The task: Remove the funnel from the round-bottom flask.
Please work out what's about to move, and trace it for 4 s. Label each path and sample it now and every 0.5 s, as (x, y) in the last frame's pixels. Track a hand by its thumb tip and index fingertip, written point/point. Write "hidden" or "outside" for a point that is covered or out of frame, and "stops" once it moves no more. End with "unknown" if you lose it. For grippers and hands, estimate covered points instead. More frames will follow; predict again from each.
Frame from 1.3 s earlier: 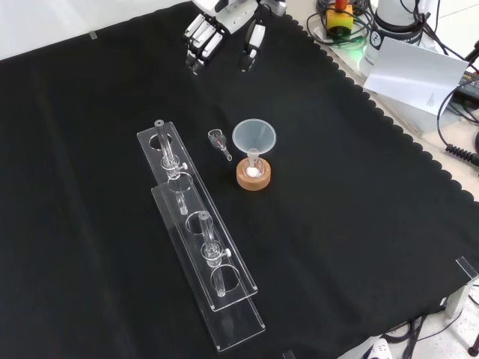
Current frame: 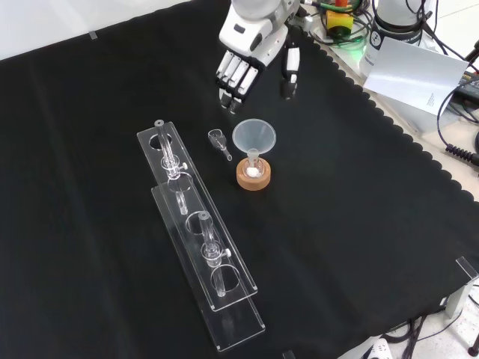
translucent plastic funnel: (254, 138) (254, 138) (254, 138) (254, 138) (254, 138) (254, 138) (257, 140) (256, 135) (252, 125)
white five-fingered robot hand: (287, 97)/(234, 111) (291, 107)/(239, 123) (289, 117)/(236, 136) (292, 129)/(240, 153) (289, 132)/(236, 156) (287, 135)/(233, 159) (287, 137)/(236, 162) (285, 132)/(234, 153) (279, 124)/(229, 141)

